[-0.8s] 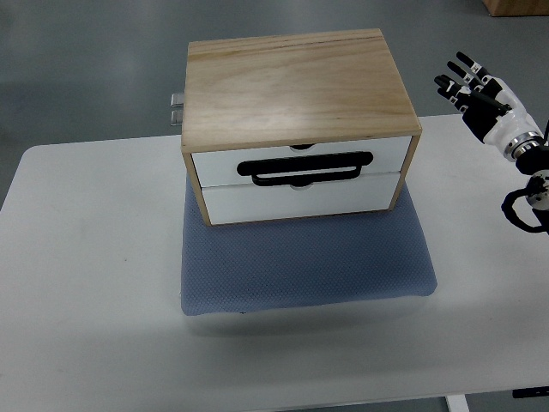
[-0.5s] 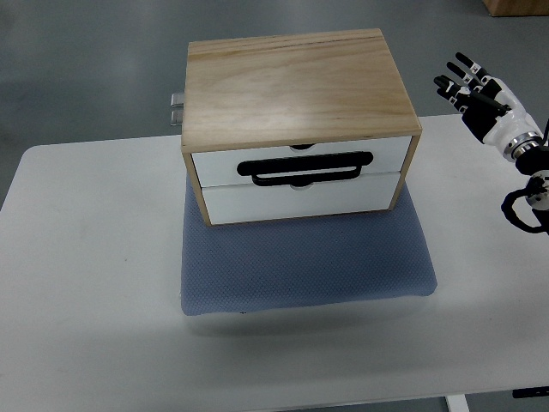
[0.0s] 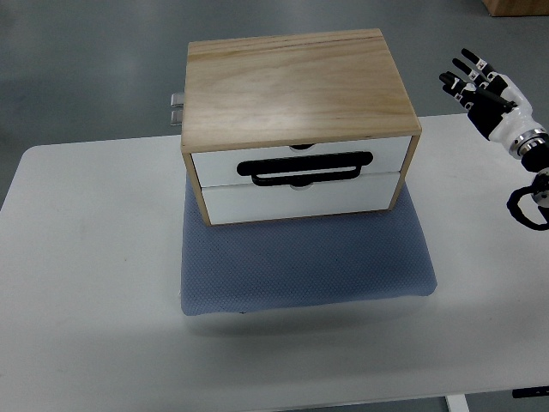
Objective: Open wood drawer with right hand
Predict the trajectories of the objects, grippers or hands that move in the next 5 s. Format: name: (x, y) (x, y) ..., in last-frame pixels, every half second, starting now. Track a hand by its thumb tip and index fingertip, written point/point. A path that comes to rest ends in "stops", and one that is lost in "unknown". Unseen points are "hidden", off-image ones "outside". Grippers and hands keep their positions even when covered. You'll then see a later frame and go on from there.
white-fronted wooden drawer with black handle: (301, 163) (301, 163) (301, 163) (301, 163) (301, 163) (301, 163) (301, 163) (301, 163) (301, 163) (302, 166) (303, 174)
black and white robot hand: (442, 76)/(463, 50) (440, 76)/(461, 49) (445, 58)/(466, 26) (453, 11)/(466, 4) (416, 1)/(411, 0) (357, 102)/(304, 44) (321, 175)/(261, 114) (310, 207)/(254, 153) (318, 216)/(268, 163) (329, 225)/(279, 174) (341, 244)/(284, 196)

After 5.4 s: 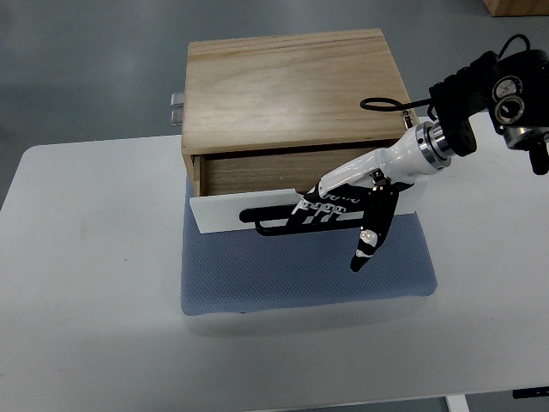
black and white robot hand: (353, 269)/(287, 225) (359, 280)/(290, 236) (365, 291)/(293, 247) (356, 288)/(289, 240) (352, 280)/(289, 229) (350, 273)/(286, 221) (341, 273)/(277, 218) (325, 252)/(260, 190) (322, 156)/(274, 102) (331, 42)/(309, 7) outside

